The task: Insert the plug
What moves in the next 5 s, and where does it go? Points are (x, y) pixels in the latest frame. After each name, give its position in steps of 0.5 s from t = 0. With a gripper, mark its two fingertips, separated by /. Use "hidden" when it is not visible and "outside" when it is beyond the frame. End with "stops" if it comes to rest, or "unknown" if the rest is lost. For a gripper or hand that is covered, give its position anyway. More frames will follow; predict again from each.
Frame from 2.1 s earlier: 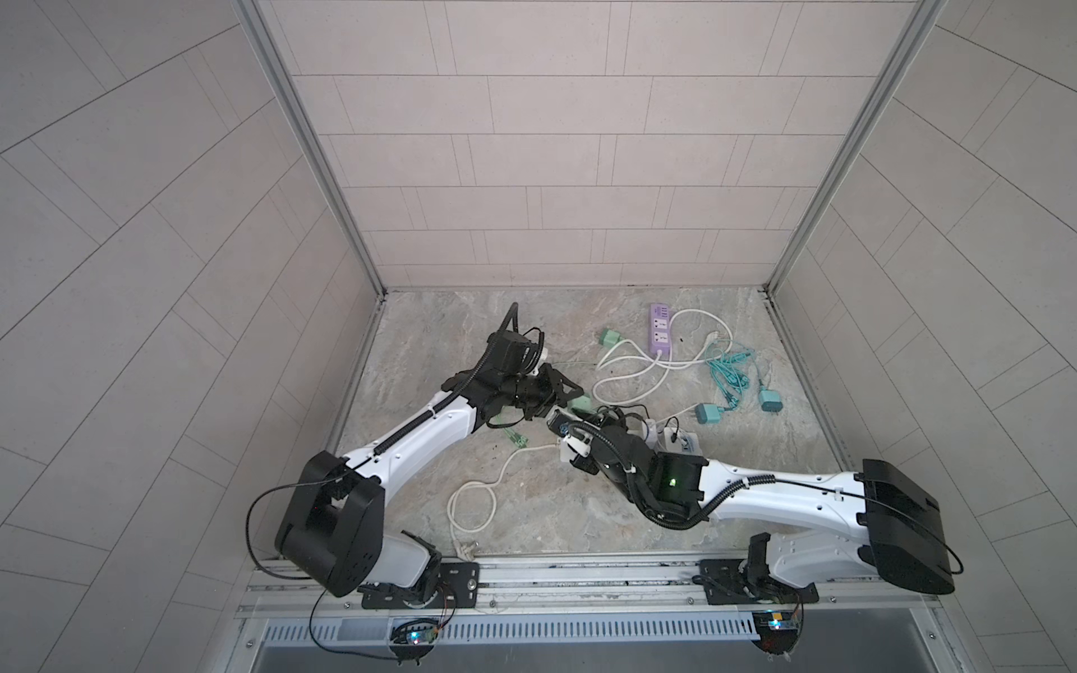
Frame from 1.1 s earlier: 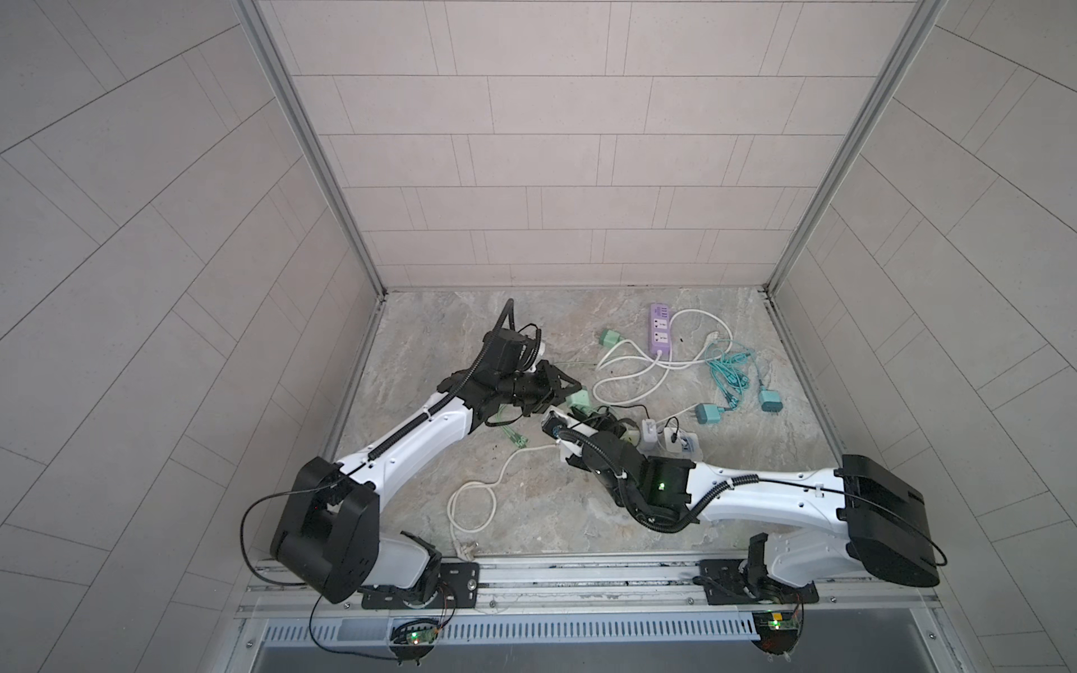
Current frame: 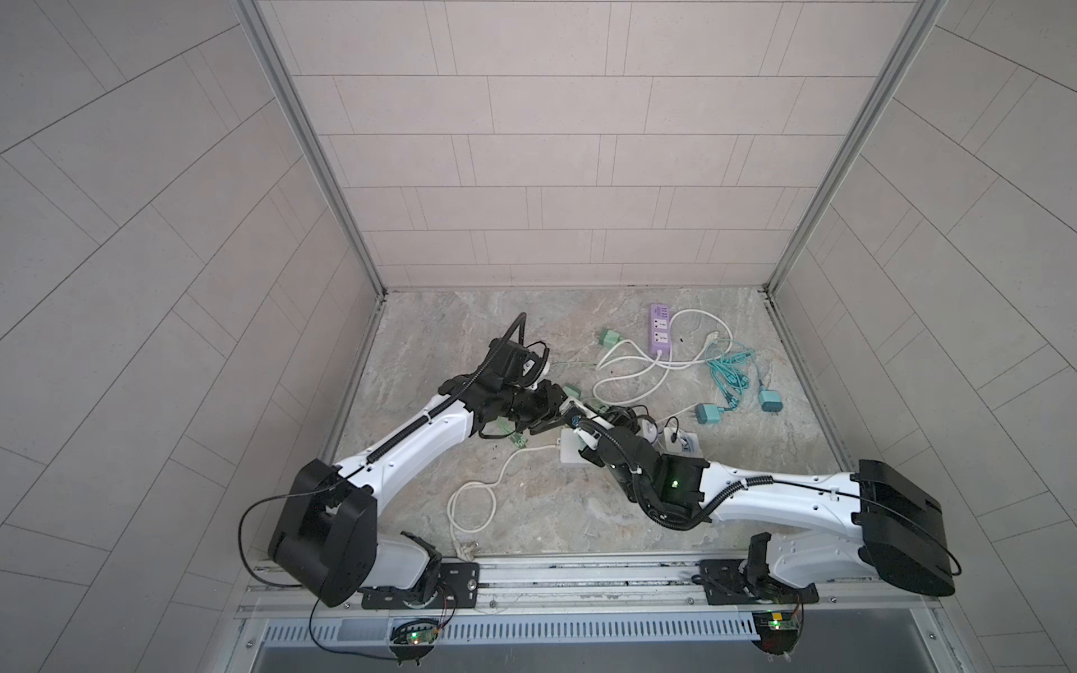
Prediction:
green plug: (569, 397) hidden hidden hidden hidden hidden (582, 387) (592, 394) stops
left gripper: (569, 399)/(557, 421) (579, 402)/(565, 416) (588, 404)/(573, 410) (591, 397)/(576, 400) (587, 396)/(572, 397) (587, 383)/(571, 388) (591, 377)/(575, 387) (599, 382)/(584, 399) (597, 382)/(582, 399) stops
right gripper: (581, 448)/(591, 431) (596, 434)/(606, 436) (609, 423)/(619, 441) (616, 420)/(626, 440) (616, 417)/(624, 439) (605, 417)/(615, 436) (595, 413)/(606, 430) (584, 402)/(599, 418) (582, 400)/(597, 411) (582, 395)/(599, 399) (584, 392)/(601, 392)

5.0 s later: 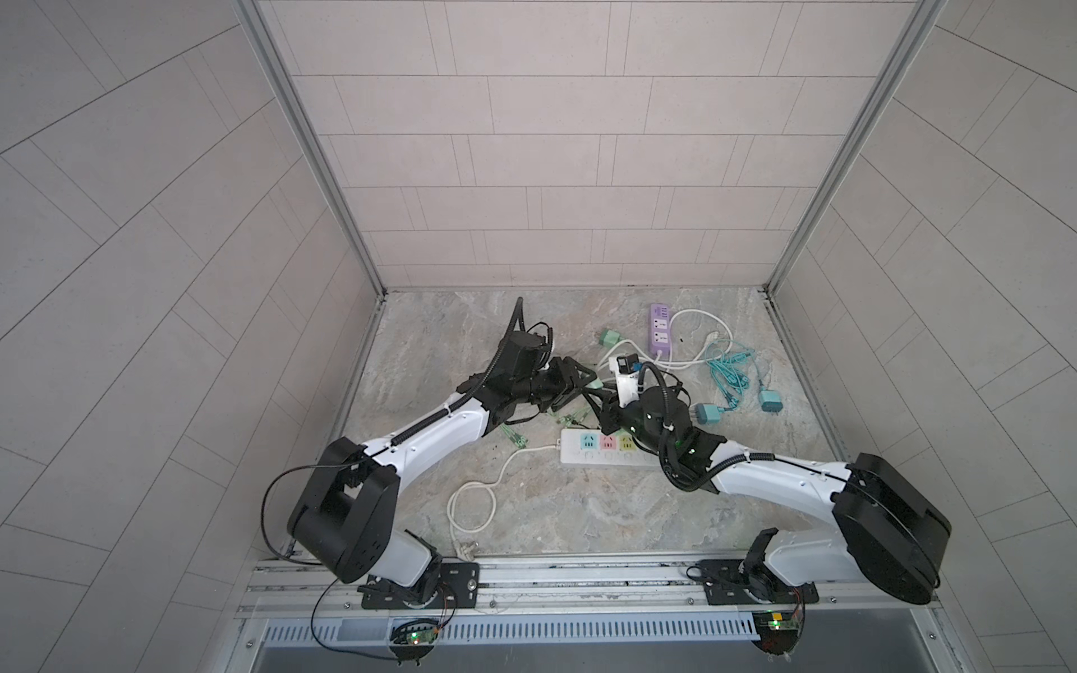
green plug: (594, 387) (608, 389) (606, 400) (608, 404) (608, 405) (608, 405) (608, 405) (609, 405) (611, 402) (612, 395) (602, 405)
coiled green cable: (587, 419) (611, 418) (620, 423) (623, 427) (623, 427) (623, 427) (623, 427) (623, 427) (622, 421) (618, 397) (594, 384)
left gripper: (596, 374)/(582, 392) (586, 397)/(572, 420) (589, 407)/(579, 428) (597, 416)/(587, 441) (604, 409)/(596, 431) (611, 407)/(603, 429) (614, 407)/(607, 427) (611, 405)/(604, 427) (610, 404)/(603, 426) (608, 402)/(599, 426) (599, 414)/(589, 441)
right gripper: (584, 392)/(601, 392) (602, 397)/(616, 388) (601, 409)/(614, 392) (602, 416)/(612, 394) (605, 417)/(612, 394) (606, 417)/(612, 394) (606, 417)/(613, 393) (608, 416)/(615, 392) (612, 414)/(620, 391) (633, 404)/(643, 394) (602, 414)/(614, 402)

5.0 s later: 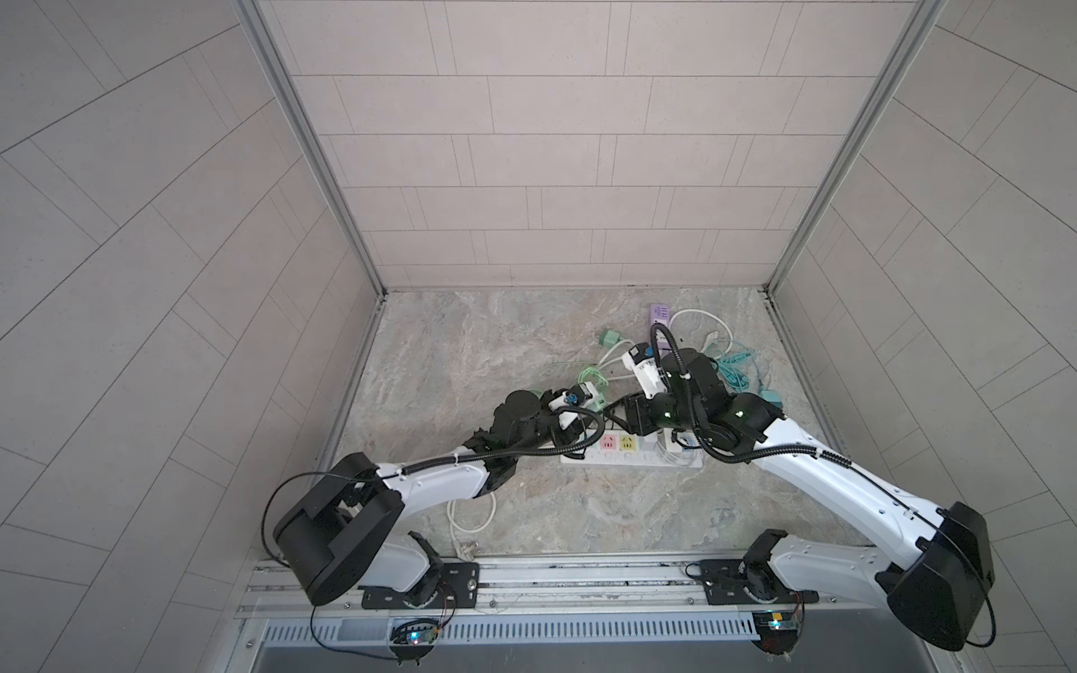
green plug: (602, 405) (601, 409) (609, 414) (641, 445) (660, 466) hidden hidden hidden hidden hidden hidden
white power strip: (631, 448) (631, 448) (631, 448) (631, 448) (631, 446) (631, 439) (628, 428) (614, 396) (616, 397) (620, 404) (626, 412)
coiled green cable: (594, 384) (597, 382) (604, 388) (624, 409) (627, 413) (624, 408) (617, 398) (597, 367) (597, 370) (602, 380) (615, 393)
left gripper: (599, 414)/(589, 441) (599, 416)/(586, 444) (592, 420)/(580, 447) (586, 428)/(577, 448) (587, 422)/(579, 437) (586, 419)/(574, 437) (583, 416)/(567, 436) (572, 408)/(558, 427) (576, 419)/(561, 438) (583, 434)/(568, 454) (596, 458)/(580, 478)
right gripper: (602, 414)/(614, 402) (594, 411)/(606, 399) (602, 418)/(614, 404) (632, 451)/(646, 438) (653, 472)/(665, 457) (660, 466)/(666, 445) (662, 453)/(662, 428) (639, 414)/(638, 390) (626, 404)/(630, 382) (620, 402)/(628, 380) (632, 412)/(638, 389)

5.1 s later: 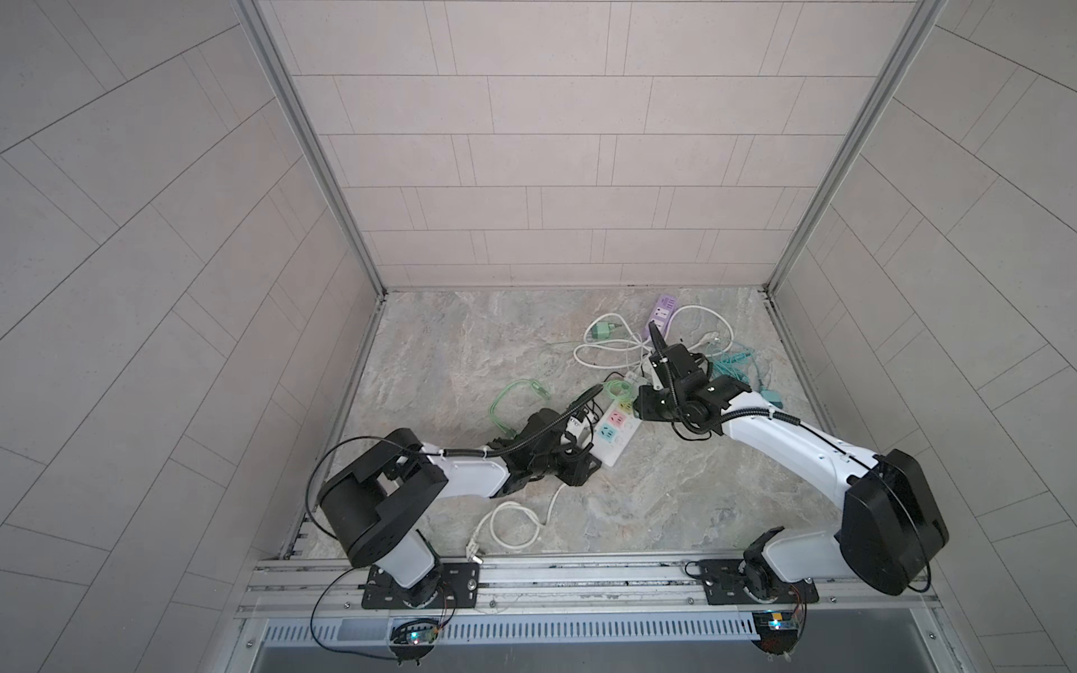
left gripper: (599, 463)/(582, 483) (599, 436)/(586, 454) (609, 451)/(596, 469) (629, 476)/(611, 493) (618, 468)/(599, 488) (606, 452)/(589, 476) (598, 451)/(582, 478) stops

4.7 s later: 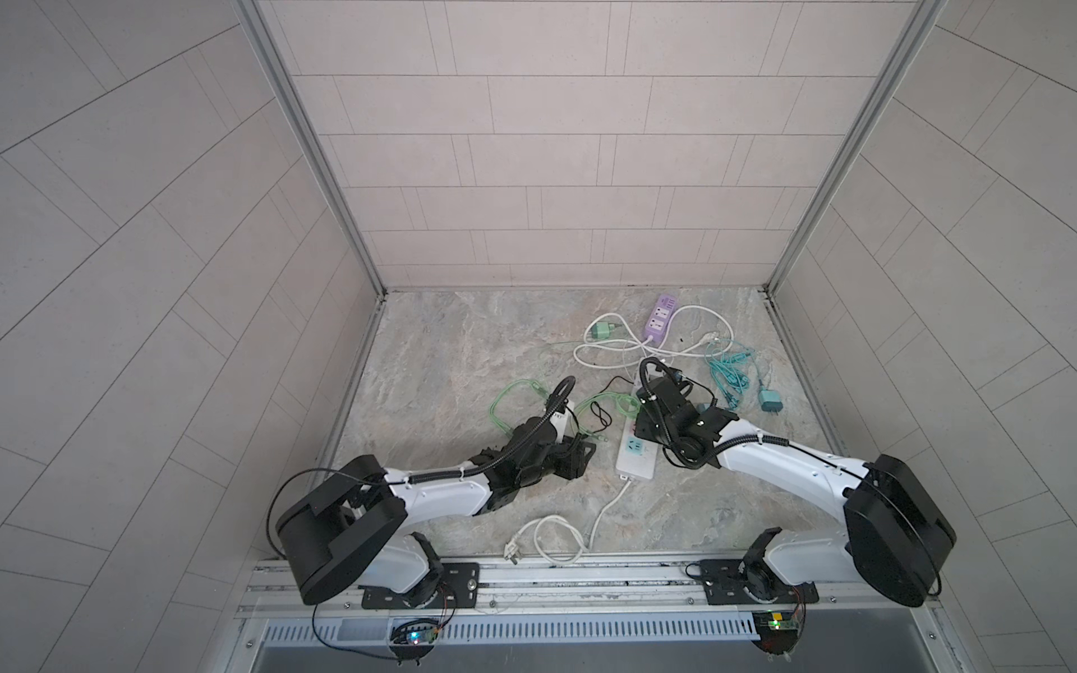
left gripper: (596, 446)/(579, 476) (596, 446)/(579, 476) (596, 446)/(579, 476) (595, 447)/(579, 476) (593, 442)/(579, 471) (583, 415)/(576, 445) (572, 383)/(570, 413) (575, 348)/(569, 377) (583, 320)/(576, 343) (592, 329)/(584, 349) (601, 327)/(592, 346)
right gripper: (634, 434)/(640, 411) (634, 436)/(640, 412) (636, 436)/(641, 412) (631, 435)/(637, 412) (624, 435)/(630, 413) (617, 432)/(624, 412) (614, 426)/(623, 408) (624, 428)/(631, 408) (651, 429)/(658, 412) (674, 431)/(686, 423) (676, 435)/(687, 427)

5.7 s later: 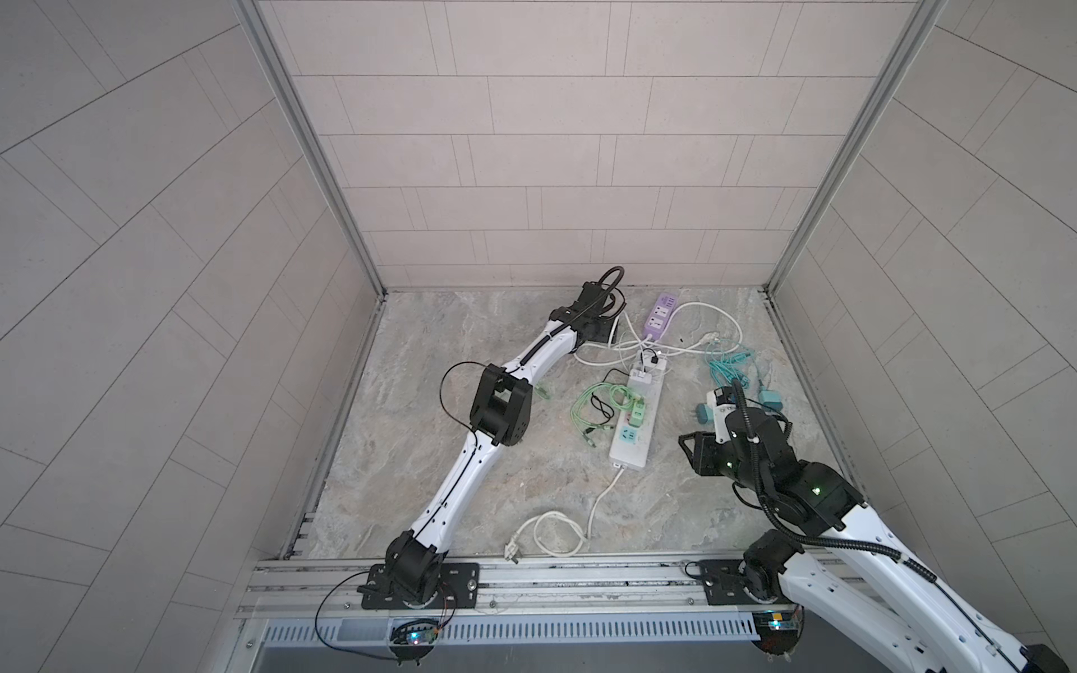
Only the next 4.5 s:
green cable: (517, 409) (517, 409) (517, 409) (516, 410) (515, 412) (504, 418) (493, 423) stops
left gripper: (612, 325)/(604, 342) (599, 330)/(590, 346) (586, 336)/(576, 351) (569, 351)/(558, 366) (549, 374)/(537, 387) (550, 380)/(540, 395) (551, 378)/(541, 395) (550, 380)/(535, 396) stops

